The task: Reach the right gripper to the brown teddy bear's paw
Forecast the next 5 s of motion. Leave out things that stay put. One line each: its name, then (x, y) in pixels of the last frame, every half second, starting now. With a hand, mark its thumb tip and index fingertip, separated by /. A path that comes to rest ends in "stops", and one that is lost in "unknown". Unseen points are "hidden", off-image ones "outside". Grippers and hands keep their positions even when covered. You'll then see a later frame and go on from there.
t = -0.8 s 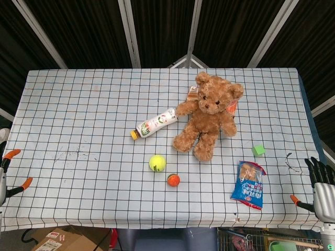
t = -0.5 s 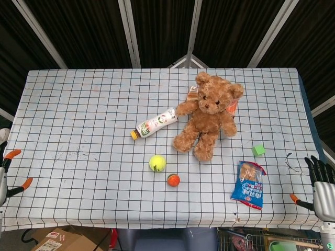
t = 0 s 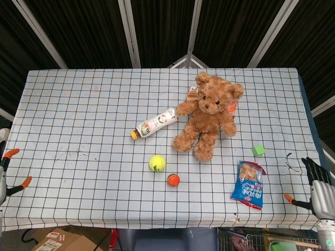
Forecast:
left robot hand: (30, 178)/(18, 150) (28, 175)/(15, 148) (27, 173)/(13, 147) (25, 171)/(12, 145) stops
right robot hand: (285, 196)/(303, 159) (265, 170)/(281, 136) (240, 153)/(251, 123) (229, 145)/(239, 122) (223, 138)/(232, 120) (223, 133)/(232, 118) (220, 133)/(229, 118) (223, 131)/(231, 123) (224, 131)/(232, 126) (224, 131)/(233, 127) (226, 132)/(235, 129)

